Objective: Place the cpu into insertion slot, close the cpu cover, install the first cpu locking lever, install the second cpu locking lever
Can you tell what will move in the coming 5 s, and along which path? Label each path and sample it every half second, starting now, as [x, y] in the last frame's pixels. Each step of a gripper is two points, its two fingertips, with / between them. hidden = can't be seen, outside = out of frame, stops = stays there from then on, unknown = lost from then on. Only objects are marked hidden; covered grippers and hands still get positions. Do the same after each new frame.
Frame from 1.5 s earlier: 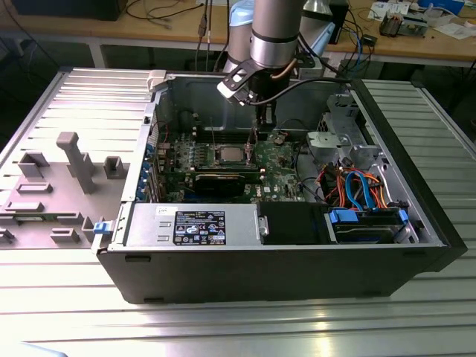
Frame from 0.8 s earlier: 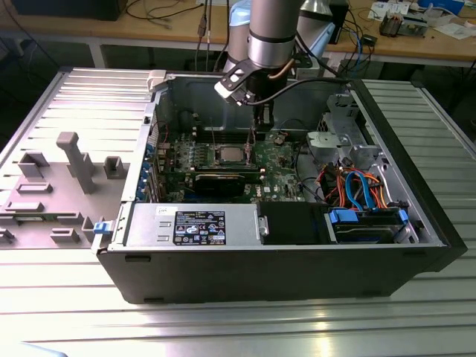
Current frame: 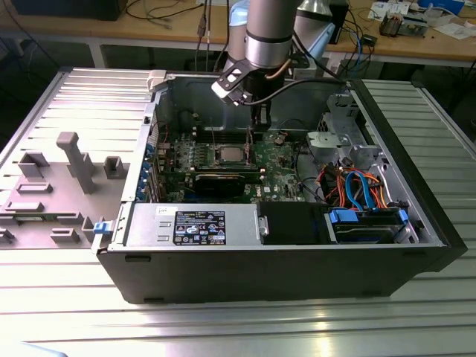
metal CPU socket cover: [248, 143] [245, 144] [242, 144] [239, 145] [236, 146] [235, 147] [235, 147] [235, 147] [234, 150] stops
gripper: [256, 139]/[256, 139] [252, 139]/[252, 139] [243, 141]/[243, 141] [240, 142]/[240, 142] [240, 142]/[240, 142] [240, 142]/[240, 142] [240, 142]/[240, 142] [238, 144]/[238, 144] [233, 147]/[233, 146] [227, 148]/[227, 148] [224, 149]/[224, 149]

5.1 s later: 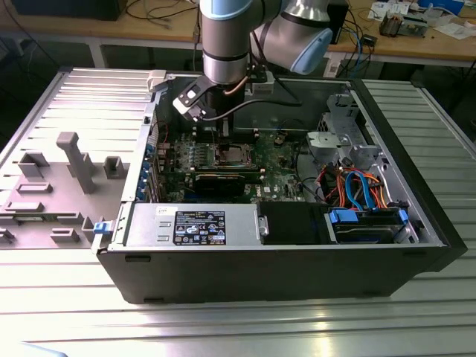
gripper: [223, 150]/[223, 149] [222, 152]/[222, 152] [222, 151]/[222, 151] [225, 150]/[225, 150] [231, 150]/[231, 150] [231, 150]/[231, 150] [231, 150]/[231, 150] [231, 150]/[231, 150] [232, 147]/[232, 146] [232, 141]/[232, 141] [233, 135]/[233, 135]

